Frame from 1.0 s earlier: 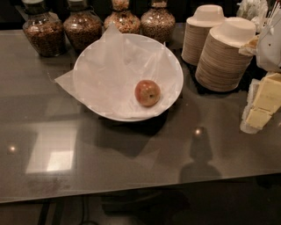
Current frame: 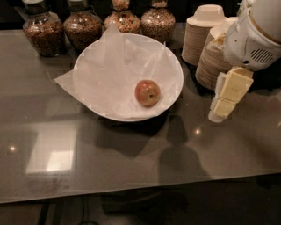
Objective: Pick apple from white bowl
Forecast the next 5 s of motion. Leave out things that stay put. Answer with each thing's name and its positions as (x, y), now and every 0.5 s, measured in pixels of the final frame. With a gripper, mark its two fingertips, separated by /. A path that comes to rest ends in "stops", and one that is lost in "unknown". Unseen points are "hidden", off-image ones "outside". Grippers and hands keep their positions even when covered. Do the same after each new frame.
robot gripper: (213, 120)/(209, 47) (195, 113)/(188, 45) (185, 111)/(180, 45) (173, 107)/(171, 47) (164, 102)/(162, 51) (155, 97)/(154, 56) (151, 99)/(151, 60) (148, 103)/(148, 65) (147, 107)/(147, 71) (146, 109)/(146, 76) (147, 110)/(147, 78)

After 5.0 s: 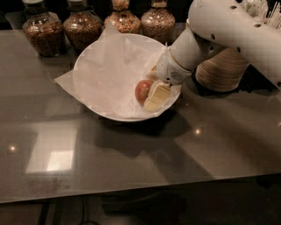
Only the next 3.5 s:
red apple: (148, 93) (147, 93) (147, 94) (147, 94) (144, 91) (139, 85) (134, 78) (133, 74)
robot gripper: (147, 110)/(147, 78) (145, 109)/(146, 80) (144, 108)/(144, 82) (144, 108)/(144, 82) (142, 105)/(141, 79) (137, 100)/(135, 73) (134, 95)/(131, 64) (134, 92)/(130, 58)

